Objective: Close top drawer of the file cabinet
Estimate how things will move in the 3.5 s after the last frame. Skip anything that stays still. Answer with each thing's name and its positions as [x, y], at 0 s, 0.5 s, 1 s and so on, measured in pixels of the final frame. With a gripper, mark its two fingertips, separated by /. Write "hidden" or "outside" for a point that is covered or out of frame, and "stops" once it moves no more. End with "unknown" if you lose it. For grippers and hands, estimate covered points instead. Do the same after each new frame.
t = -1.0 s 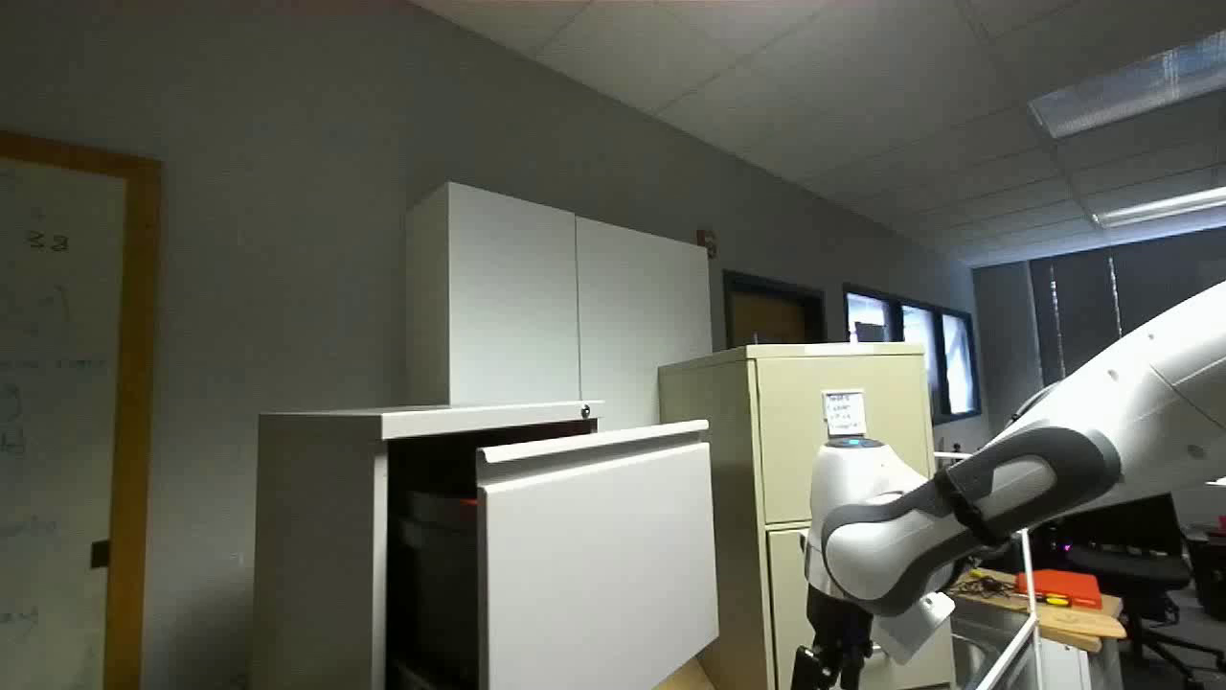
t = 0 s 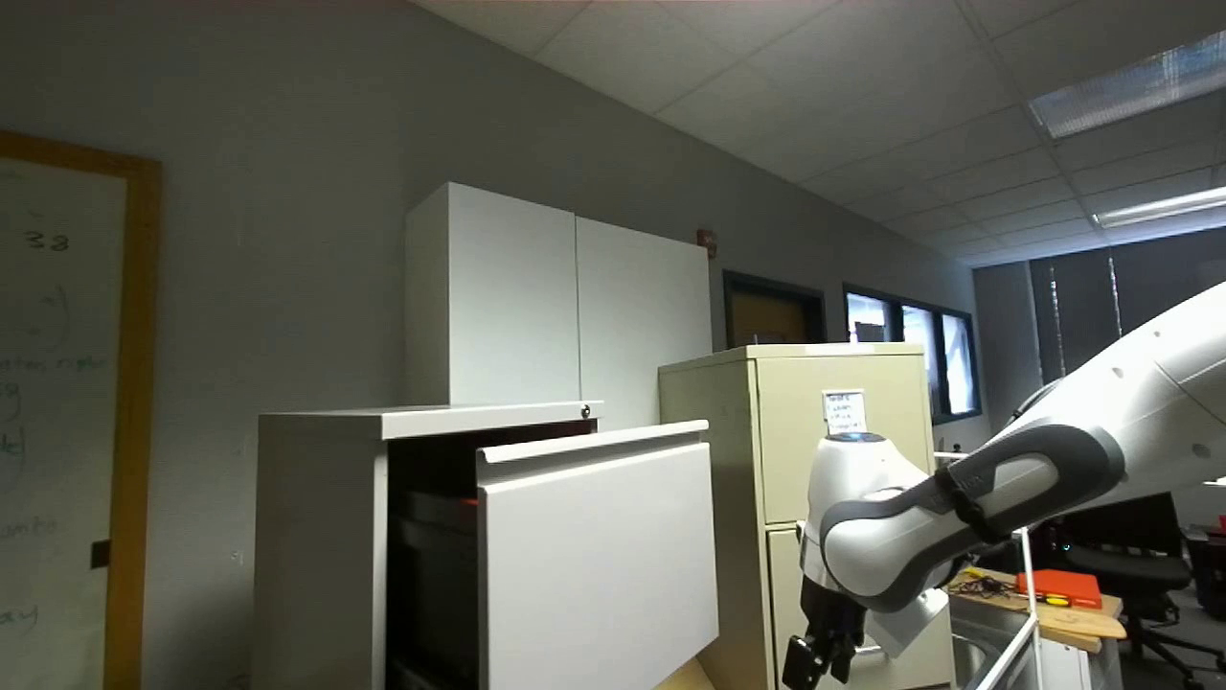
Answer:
white file cabinet drawer: [567, 558] [567, 558] [567, 558] [567, 558] [562, 558] [546, 557] [526, 556] [506, 556]
gripper: [839, 679]/outside [790, 599]/[749, 625] [723, 503]/[698, 512] [677, 442]/[676, 442] [634, 456]/[634, 456] [589, 452]/[589, 452] [550, 452]/[549, 452] [515, 451]/[514, 450]

